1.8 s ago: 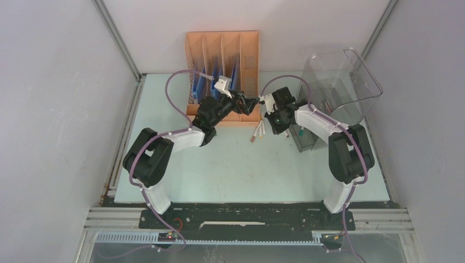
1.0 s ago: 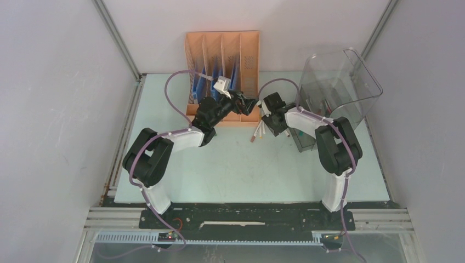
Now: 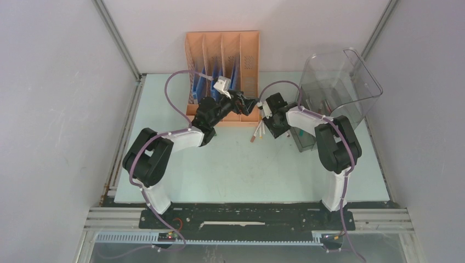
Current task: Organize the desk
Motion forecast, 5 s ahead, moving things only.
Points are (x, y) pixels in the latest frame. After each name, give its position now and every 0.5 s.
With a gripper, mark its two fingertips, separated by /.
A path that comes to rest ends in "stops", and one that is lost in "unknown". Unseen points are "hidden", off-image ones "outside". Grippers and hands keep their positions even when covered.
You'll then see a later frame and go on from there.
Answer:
white marker with dark red tip: (282, 127) (282, 127) (282, 127) (282, 127) (282, 127) (282, 127) (282, 128) (280, 132) (278, 136) (281, 128) (300, 113)
robot's right gripper: (275, 136)/(281, 133) (278, 129)/(284, 125) (278, 124)/(284, 121) (277, 128)/(281, 125) (275, 133)/(278, 131) (278, 122)/(283, 118) (278, 126)/(280, 124) (277, 129)/(277, 129) (275, 131)/(275, 131) (278, 123)/(278, 123) (295, 113)/(295, 113)

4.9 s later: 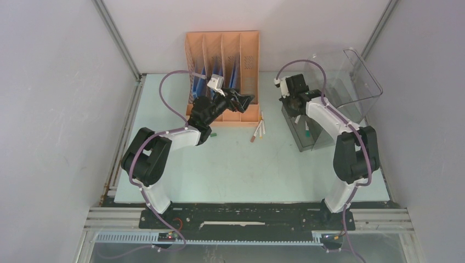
white marker with brown cap: (256, 131) (256, 131) (256, 131) (256, 131) hidden hidden hidden hidden hidden (253, 140) (253, 139)
robot's left gripper: (239, 89)/(253, 95) (240, 90)/(254, 96) (238, 107)/(252, 111) (246, 130)/(261, 135) (249, 133)/(256, 135) (251, 136)/(257, 138) (254, 137)/(255, 137) (251, 142)/(252, 142) (248, 146)/(249, 146) (250, 149)/(250, 150) (248, 151)/(249, 152)
robot's right gripper: (294, 113)/(294, 113) (290, 117)/(291, 116) (278, 116)/(280, 113) (272, 134)/(279, 123) (275, 130)/(283, 119) (275, 130)/(283, 119) (275, 130)/(283, 119) (275, 131)/(283, 119) (274, 132)/(282, 120) (270, 135)/(276, 123) (262, 139)/(267, 129)

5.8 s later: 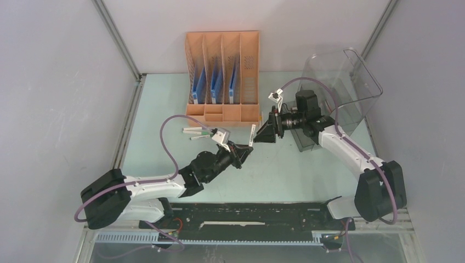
white marker with brown cap: (252, 137) (254, 137) (254, 138) (259, 135) (273, 128) (287, 120) (292, 122) (297, 124) stops
robot's left gripper: (252, 147)/(252, 147) (254, 148)/(255, 148) (255, 148)/(256, 148) (248, 145)/(259, 151) (229, 143)/(247, 149) (224, 146)/(243, 152) (224, 147)/(242, 153) (224, 151)/(243, 156) (236, 145)/(255, 149) (248, 141)/(264, 144) (249, 136)/(261, 138)
robot's right gripper: (253, 140)/(256, 134) (253, 139)/(254, 136) (252, 137)/(252, 137) (253, 140)/(253, 140) (263, 131)/(263, 131) (287, 118)/(287, 118) (296, 119)/(296, 119) (295, 120)/(298, 118) (287, 123)/(293, 118) (283, 128)/(289, 122) (283, 127)/(290, 122)

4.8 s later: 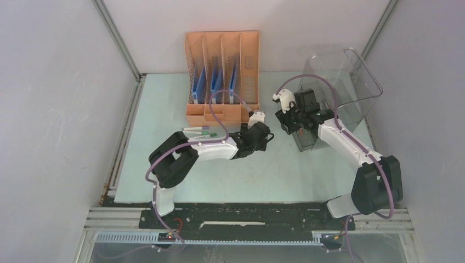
robot's left gripper: (249, 139)/(262, 141) (254, 134)/(264, 135) (256, 134)/(263, 136) (256, 134)/(262, 135) (257, 135)/(260, 135) (258, 138)/(259, 138) (250, 155)/(251, 156) (248, 156)/(254, 158) (251, 151)/(251, 151) (246, 154)/(246, 154) (249, 145)/(249, 145)
robot's right gripper: (283, 128)/(290, 122) (283, 127)/(290, 122) (283, 127)/(290, 121) (283, 127)/(290, 121) (283, 127)/(290, 121) (283, 127)/(290, 121) (283, 127)/(290, 121) (283, 128)/(289, 121) (282, 127)/(289, 121) (277, 129)/(283, 122) (270, 133)/(274, 126)

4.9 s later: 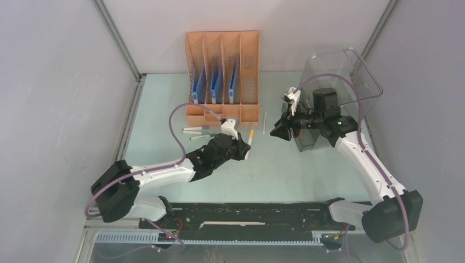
white marker with yellow cap: (249, 145) (250, 135) (253, 130) (257, 126) (260, 125) (262, 124) (270, 119) hidden hidden hidden hidden
robot's left gripper: (249, 146)/(249, 146) (250, 138)/(250, 138) (253, 131)/(253, 131) (258, 127)/(258, 127) (262, 127)/(262, 128) (257, 125)/(265, 130) (219, 131)/(237, 140) (205, 139)/(224, 144) stops
robot's right gripper: (271, 132)/(275, 125) (268, 135)/(270, 127) (265, 136)/(266, 130) (259, 140)/(260, 134) (257, 137)/(257, 136) (258, 135)/(258, 135) (268, 130)/(268, 130) (287, 121)/(287, 121) (298, 122)/(298, 122) stops

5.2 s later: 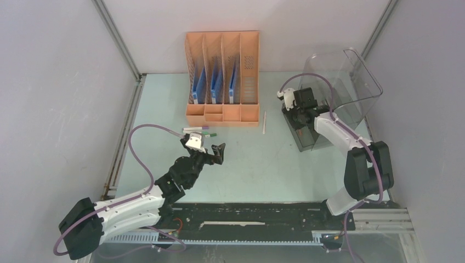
slim white pen: (264, 123) (264, 123) (264, 123) (264, 123) (265, 123) (270, 129) (278, 139) (280, 141) (280, 140) (280, 134) (299, 122)
robot's right gripper: (293, 125)/(297, 123) (281, 127)/(285, 124) (269, 130)/(272, 128) (263, 124)/(268, 123) (265, 127)/(267, 126) (271, 132)/(272, 132) (282, 144)/(283, 143) (282, 145)/(284, 143) (282, 144)/(282, 144) (284, 137)/(284, 137) (301, 125)/(301, 125)

